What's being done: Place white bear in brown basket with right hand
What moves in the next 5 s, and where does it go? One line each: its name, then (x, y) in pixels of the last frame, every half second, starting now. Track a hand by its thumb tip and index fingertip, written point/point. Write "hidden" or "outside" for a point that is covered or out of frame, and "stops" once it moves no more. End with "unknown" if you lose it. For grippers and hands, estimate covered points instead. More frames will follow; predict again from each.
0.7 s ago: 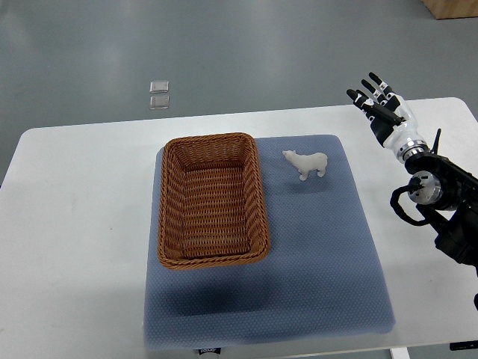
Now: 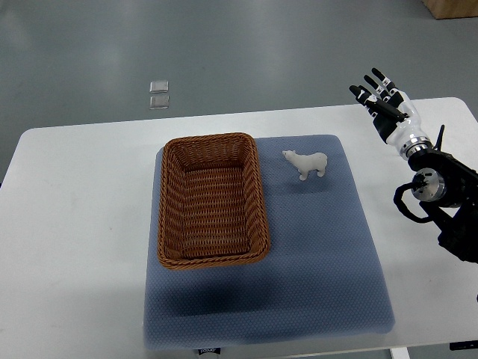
white toy bear: (307, 164) (307, 164) (307, 164) (307, 164) (307, 164) (307, 164) (307, 164) (305, 162) (288, 144) (260, 116) (205, 161)
white and black robot hand: (351, 88)/(373, 70) (351, 88)/(372, 69) (344, 89)/(365, 67) (328, 93)/(347, 61) (322, 116)/(331, 82) (318, 144)/(315, 109) (314, 172)/(298, 136) (315, 173)/(300, 147) (300, 154)/(287, 132) (273, 126)/(259, 104) (225, 165)/(195, 140)

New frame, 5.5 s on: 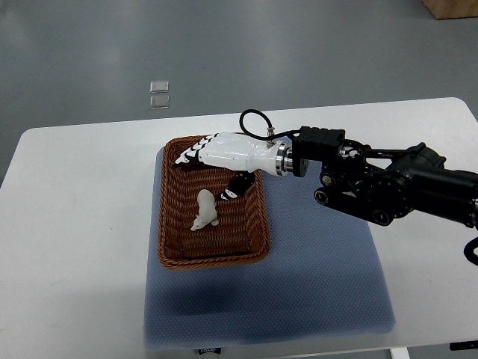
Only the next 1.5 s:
white and black robot hand: (218, 197)/(177, 162) (234, 149)/(210, 106) (272, 97)/(282, 52) (302, 84)/(324, 55)

